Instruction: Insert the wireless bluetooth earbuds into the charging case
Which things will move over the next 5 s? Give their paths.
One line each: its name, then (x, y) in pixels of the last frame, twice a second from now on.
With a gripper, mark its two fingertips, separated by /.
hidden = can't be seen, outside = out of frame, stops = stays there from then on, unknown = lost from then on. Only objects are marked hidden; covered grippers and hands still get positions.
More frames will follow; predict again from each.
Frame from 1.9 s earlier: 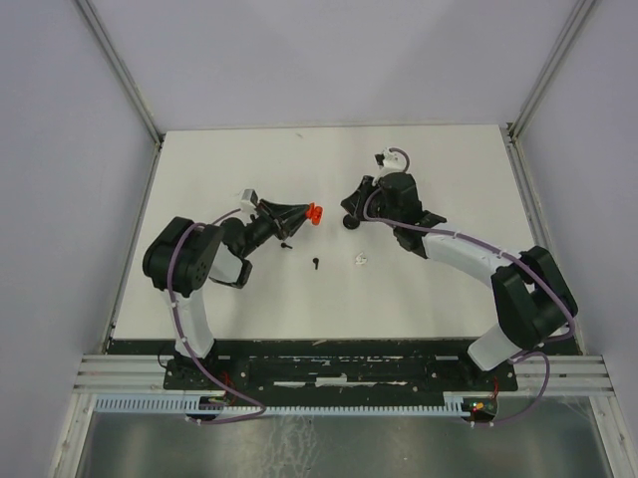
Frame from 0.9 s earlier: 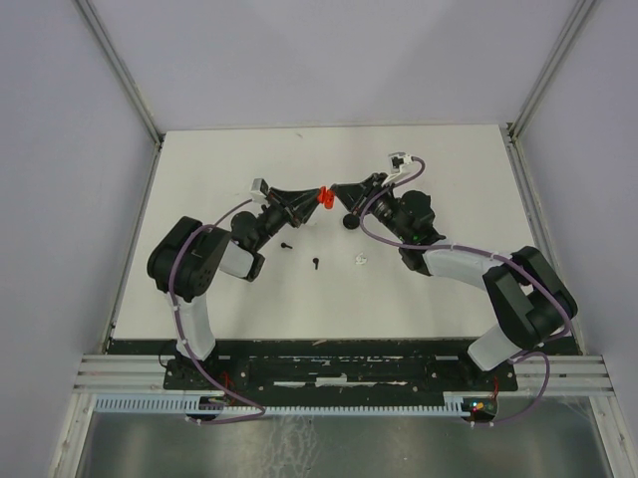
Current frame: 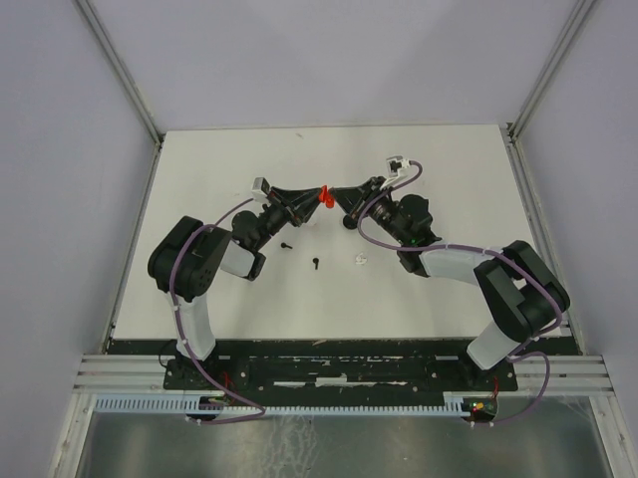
orange charging case: (326, 197) (327, 198) (328, 199) (326, 198) (326, 201) (329, 208) (330, 210) (330, 211) (328, 207) (323, 194) (323, 192)
orange earbud: (330, 193) (332, 193) (333, 195) (331, 195) (330, 197) (333, 204) (334, 206) (334, 207) hidden (327, 190) (327, 188)
robot's left gripper: (323, 193)/(321, 189) (324, 194)/(322, 190) (324, 196)/(322, 192) (321, 193)/(319, 189) (322, 198)/(320, 194) (325, 204)/(324, 200) (326, 206)/(325, 203) (326, 208)/(325, 204) (326, 204)/(325, 200) (318, 191)/(316, 187) (320, 190)/(318, 186)
robot's right gripper: (331, 191)/(333, 191) (332, 195)/(334, 195) (332, 199)/(337, 198) (337, 195)/(351, 193) (351, 188)/(374, 186) (353, 218)/(375, 212) (346, 218)/(368, 212) (339, 218)/(361, 211) (333, 224)/(355, 216) (339, 228)/(361, 225) (315, 223)/(337, 213)

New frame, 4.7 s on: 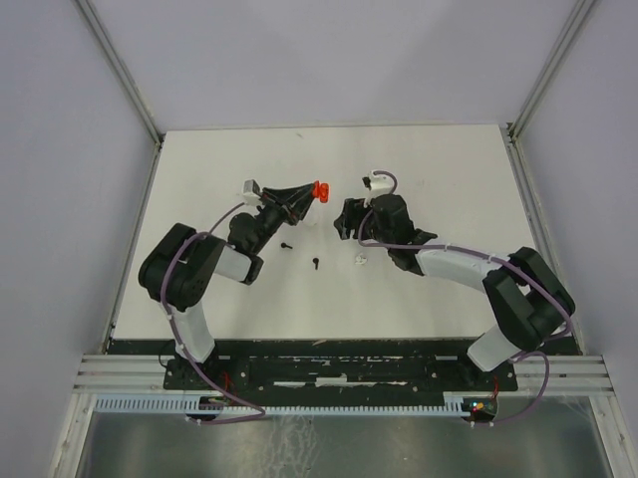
orange charging case: (321, 191) (324, 192) (324, 198) (324, 202) (325, 201) (314, 183) (299, 173) (293, 189) (289, 193) stops
robot's left gripper: (316, 189)/(314, 185) (320, 191)/(317, 186) (320, 200)/(318, 195) (320, 206)/(317, 202) (321, 207)/(318, 202) (323, 177)/(322, 173) (290, 178)/(292, 174) (284, 191)/(286, 187) (274, 200)/(282, 187) (259, 209)/(267, 195) (257, 215)/(265, 201)
robot's right gripper: (334, 223)/(356, 218) (314, 218)/(336, 208) (318, 209)/(342, 199) (327, 208)/(353, 198) (336, 207)/(364, 198) (386, 188)/(418, 191) (372, 208)/(402, 205) (344, 218)/(369, 212) (309, 220)/(333, 212) (302, 221)/(325, 212) (301, 227)/(322, 216)

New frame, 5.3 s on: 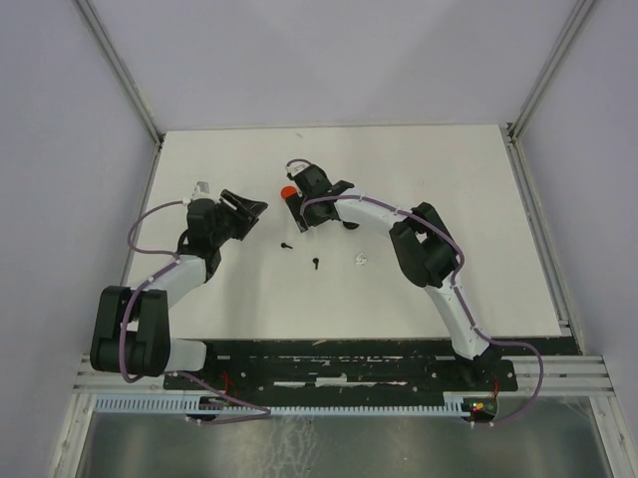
robot's left gripper: (257, 217)/(265, 204) (257, 219)/(266, 206) (277, 224)/(284, 213) (296, 220)/(302, 212) (311, 228)/(318, 221) (316, 227)/(321, 222) (317, 224)/(319, 222) (317, 221)/(319, 219) (322, 222)/(325, 220) (322, 218)/(325, 216) (321, 211)/(323, 208)
robot's right gripper: (302, 226)/(322, 216) (305, 223)/(319, 216) (319, 228)/(330, 218) (319, 232)/(328, 222) (318, 234)/(326, 223) (317, 234)/(326, 224) (316, 234)/(328, 221) (334, 220)/(360, 209) (332, 226)/(360, 218) (332, 225)/(359, 218) (329, 219)/(356, 212)

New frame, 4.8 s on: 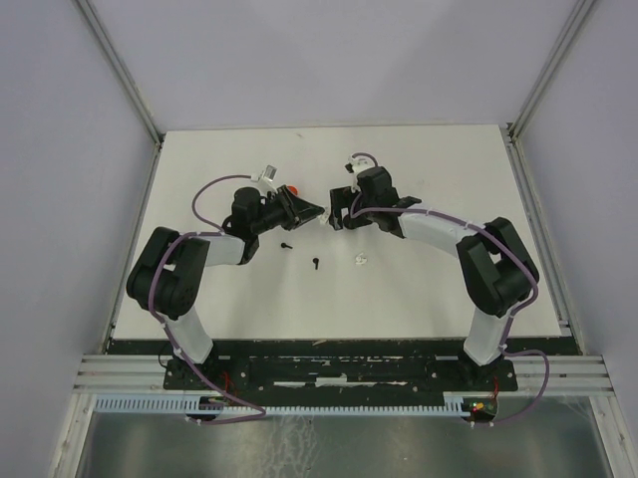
white charging case: (325, 217) (324, 210) (323, 203) (318, 204) (314, 208) (313, 214) stops
robot's left gripper: (322, 213)/(324, 210) (320, 208)/(323, 205) (322, 208)/(324, 206) (314, 208)/(316, 206) (316, 216)/(315, 213) stops
robot's right gripper: (329, 221)/(356, 215) (327, 214)/(354, 209) (324, 206)/(352, 201) (342, 206)/(371, 202) (366, 215)/(399, 210) (363, 244)/(388, 236) (359, 255)/(375, 251) (360, 258)/(372, 255) (360, 259)/(370, 257) stops

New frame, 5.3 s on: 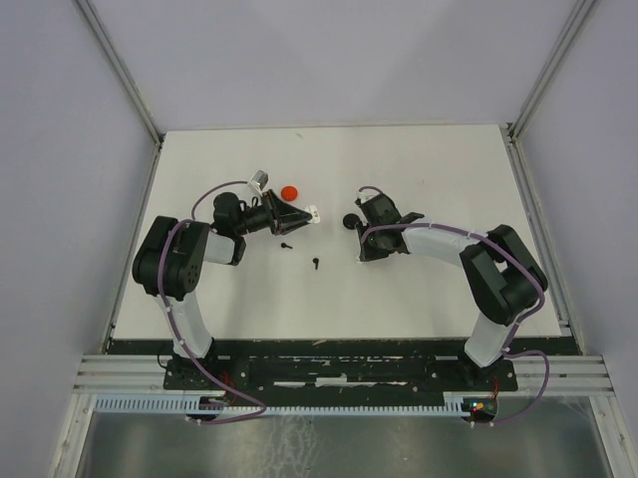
white charging case: (312, 214) (312, 214) (312, 214) (312, 212) (312, 212) (312, 212) (314, 213) (318, 216) (327, 219) stops
robot's left gripper: (311, 220)/(312, 217) (311, 220)/(312, 217) (311, 220)/(312, 217) (311, 218)/(312, 215) (311, 217)/(312, 214) (311, 217)/(312, 214) (312, 218)/(312, 215) (317, 222)/(317, 219) (329, 224)/(330, 220) stops
robot's right gripper: (363, 258)/(367, 257) (370, 252)/(374, 251) (372, 252)/(375, 251) (375, 245)/(378, 244) (384, 241)/(388, 240) (387, 241)/(390, 240) (391, 236)/(395, 236) (394, 237)/(397, 236) (374, 223)/(377, 221) (364, 213)/(367, 210) (364, 224)/(367, 221)

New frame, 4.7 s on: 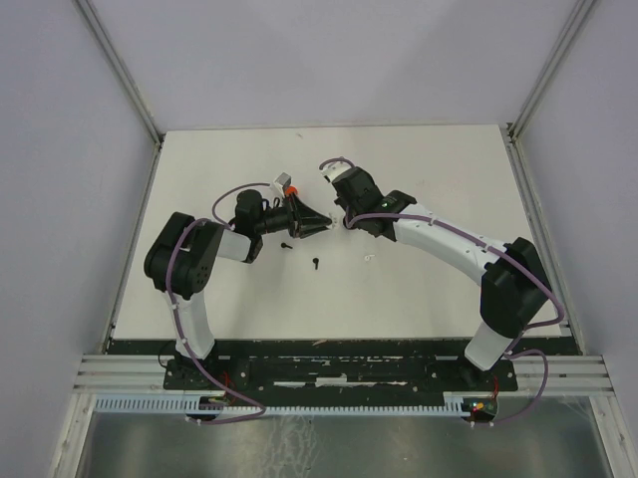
white charging case: (333, 220) (324, 216) (315, 214) (311, 213) stops
robot's left gripper: (330, 225)/(331, 222) (319, 221)/(319, 217) (314, 220)/(314, 216) (309, 219)/(309, 215) stops
robot's right gripper: (363, 211)/(366, 209) (366, 229)/(369, 227) (352, 246)/(354, 244) (347, 243)/(350, 238) (341, 241)/(352, 231) (336, 232)/(355, 226) (341, 236)/(366, 231) (345, 236)/(371, 232) (347, 240)/(373, 236) (350, 246)/(375, 241) (351, 248)/(369, 244)

